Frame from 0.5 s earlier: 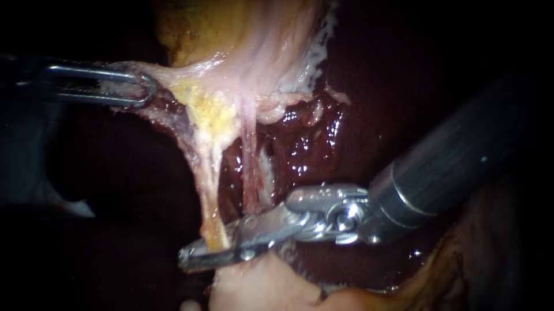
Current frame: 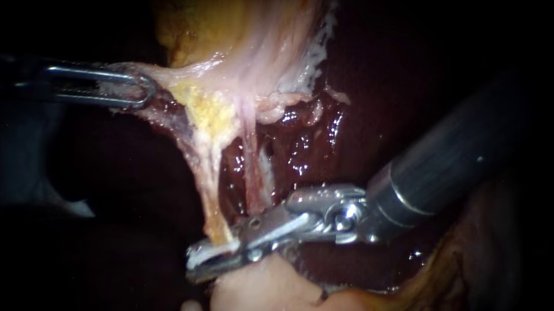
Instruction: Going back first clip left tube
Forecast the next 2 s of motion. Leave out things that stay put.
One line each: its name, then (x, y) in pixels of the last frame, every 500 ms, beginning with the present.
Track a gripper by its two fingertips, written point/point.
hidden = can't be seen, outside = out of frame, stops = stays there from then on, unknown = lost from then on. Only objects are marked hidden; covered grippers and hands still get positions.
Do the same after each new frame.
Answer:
white surgical clip: (212, 251) (216, 242) (217, 228) stops
right gripper: (188, 251)/(190, 276) (193, 238)/(192, 282) (210, 210)/(207, 252) (248, 192)/(248, 243) (290, 170)/(291, 226)

